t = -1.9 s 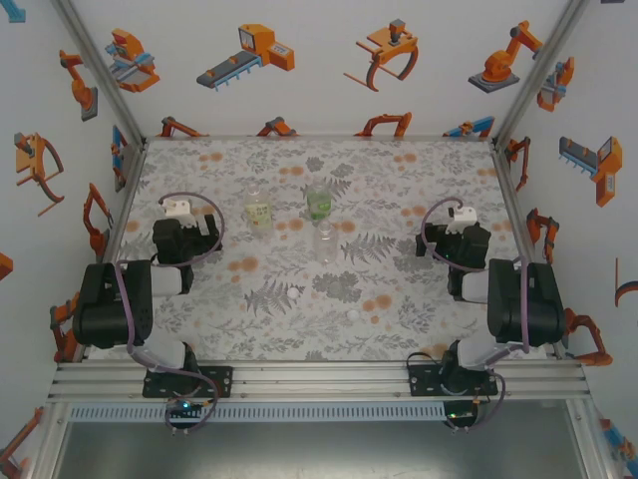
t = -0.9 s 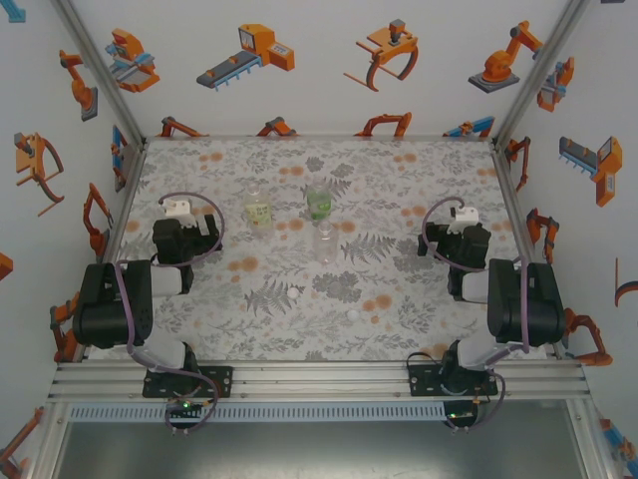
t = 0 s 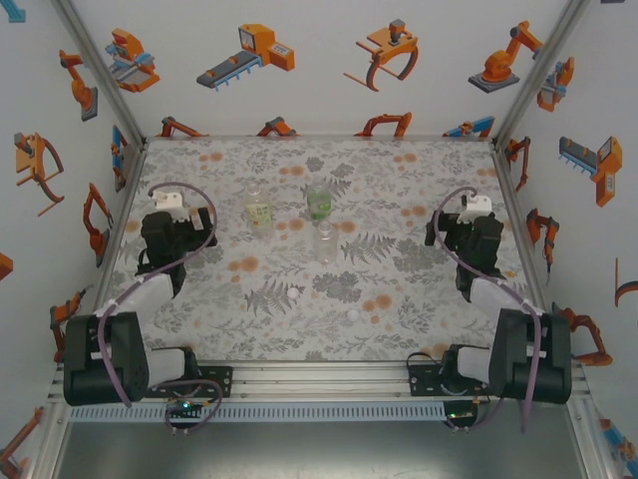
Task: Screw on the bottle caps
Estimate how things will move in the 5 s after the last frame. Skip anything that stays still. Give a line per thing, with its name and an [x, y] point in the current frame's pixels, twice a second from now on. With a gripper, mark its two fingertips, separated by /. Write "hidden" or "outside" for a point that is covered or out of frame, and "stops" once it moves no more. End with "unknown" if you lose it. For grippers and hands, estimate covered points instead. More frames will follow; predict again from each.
clear plastic bottle: [325, 242] [325, 242] [325, 242] [325, 242] [325, 242] [325, 242] [331, 241] [338, 237] [341, 230] [335, 221] [330, 215]
robot's left gripper: [177, 216]/[211, 213] [176, 221]/[212, 221] [181, 234]/[217, 233] [163, 230]/[202, 226] [158, 231]/[198, 226] [159, 232]/[199, 227] [168, 234]/[206, 230] [203, 205]/[233, 212] [272, 201]/[283, 232] [320, 214]/[320, 249] [346, 222]/[343, 246]
robot's right gripper: [434, 212]/[467, 214] [436, 222]/[468, 224] [397, 227]/[427, 222] [339, 224]/[367, 206] [306, 232]/[332, 213] [308, 228]/[327, 216] [317, 222]/[334, 212] [326, 215]/[344, 204] [323, 214]/[334, 195] [318, 213]/[322, 191] [317, 211]/[321, 190]

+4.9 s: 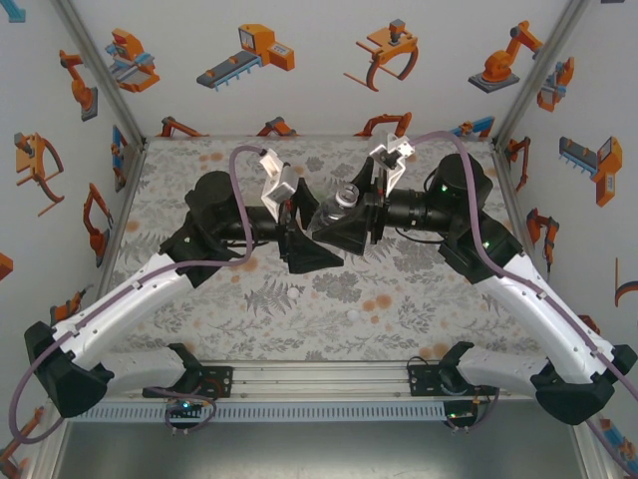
clear plastic bottle: [330, 215] [326, 216] [295, 219] [269, 221] stops
robot's left gripper: [345, 218]/[341, 246] [346, 223]/[343, 246] [312, 222]/[317, 246] [264, 223]/[278, 243] [267, 222]/[282, 240] stops
robot's right gripper: [317, 212]/[321, 190] [318, 213]/[322, 190] [340, 207]/[354, 181] [341, 230]/[358, 225] [336, 280]/[354, 281] [341, 296]/[357, 296] [343, 295]/[359, 295] [344, 297]/[359, 297] [343, 298]/[358, 298] [343, 300]/[357, 300] [340, 301]/[351, 301]

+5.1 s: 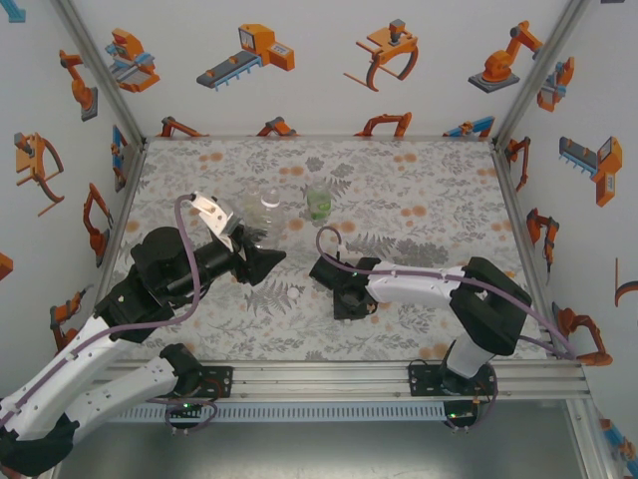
robot's right gripper: [340, 302]/[349, 302] [336, 301]/[342, 301] [350, 291]/[358, 295] [358, 291]/[371, 295] [345, 286]/[361, 286] [339, 295]/[355, 294] [337, 295]/[351, 294] [337, 295]/[350, 294] [337, 295]/[350, 294] [337, 296]/[350, 295] [337, 289]/[348, 288]

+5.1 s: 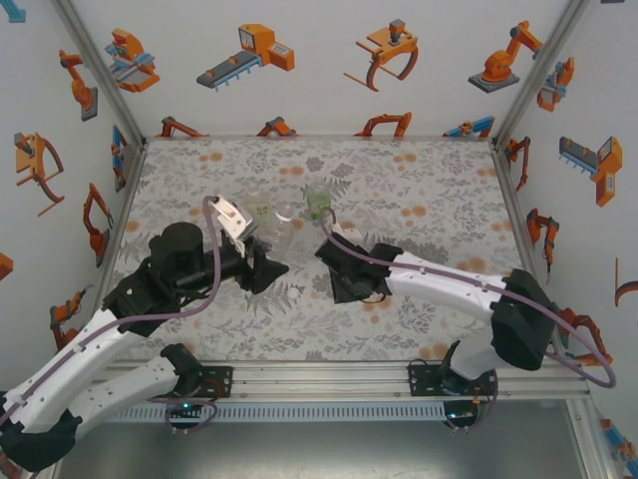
clear plastic bottle: [275, 231] [288, 272] [291, 286] [291, 289] [291, 291] [290, 294] [289, 297] [287, 291] [289, 280] [289, 273] [289, 273]
blue and white bottle cap: hidden hidden [336, 276] [324, 280] [317, 283] [316, 286] [314, 289] [310, 283] [310, 269] [310, 261] [309, 260]
robot's left gripper: [276, 236]/[289, 254] [289, 271]/[293, 295] [290, 284]/[289, 310] [291, 284]/[290, 310] [293, 286]/[291, 312] [292, 289]/[290, 314] [292, 291]/[289, 317] [291, 285]/[290, 310] [290, 273]/[293, 298] [290, 266]/[295, 290] [290, 268]/[295, 291]
robot's right gripper: [334, 281]/[346, 279] [332, 254]/[342, 245] [328, 273]/[331, 257] [312, 281]/[313, 263] [308, 286]/[308, 269] [305, 290]/[304, 273] [305, 296]/[304, 278] [302, 270]/[308, 258] [315, 244]/[325, 247] [318, 234]/[328, 239] [317, 236]/[327, 241]

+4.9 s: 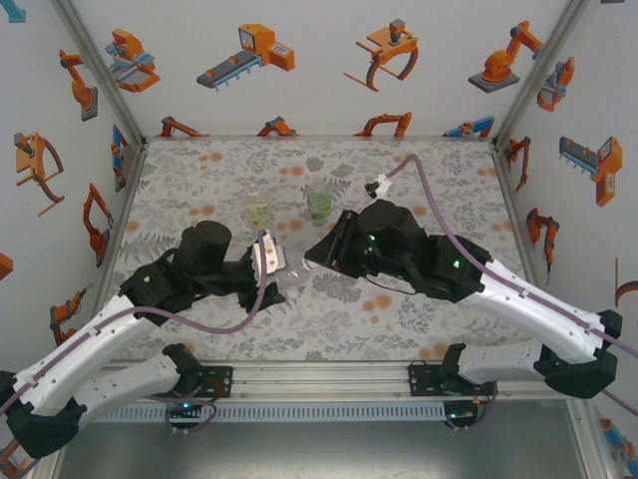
clear plastic bottle: [289, 272] [290, 273] [290, 273] [293, 283] [291, 289] [289, 294] stops
blue and white bottle cap: [309, 259] [309, 260] [310, 262] [315, 269] [314, 276] [312, 284] stops
robot's left gripper: [290, 267]/[295, 291] [292, 267]/[296, 291] [294, 266]/[298, 290] [296, 273]/[298, 298] [295, 286]/[293, 312] [294, 289]/[291, 315] [294, 289]/[291, 315] [294, 288]/[291, 315] [291, 282]/[291, 307] [290, 282]/[291, 306] [296, 283]/[296, 308]
robot's right gripper: [316, 235]/[327, 241] [315, 237]/[328, 243] [310, 239]/[328, 246] [315, 234]/[339, 223] [317, 291]/[317, 256] [307, 294]/[303, 266] [303, 291]/[300, 268] [302, 289]/[300, 272] [302, 260]/[310, 253] [312, 253]/[322, 259] [307, 240]/[332, 230]

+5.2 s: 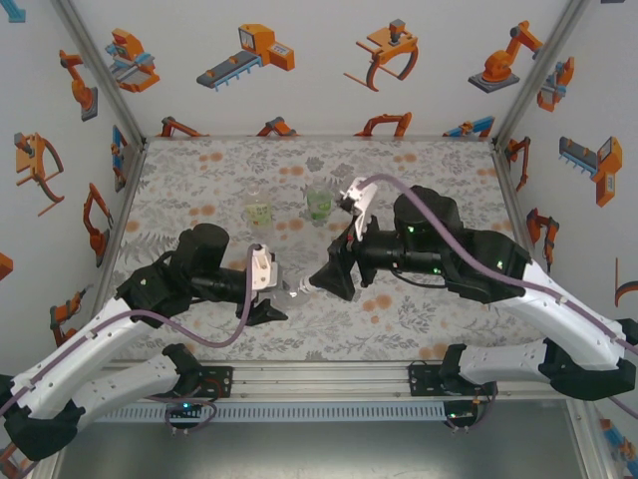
robot's right gripper: [306, 259]/[321, 235] [309, 299]/[304, 269] [303, 296]/[300, 272] [300, 286]/[299, 269] [306, 249]/[316, 249] [314, 243]/[328, 250] [312, 235]/[332, 222] [307, 287]/[305, 255] [301, 291]/[297, 264] [299, 286]/[297, 269] [303, 247]/[313, 245]

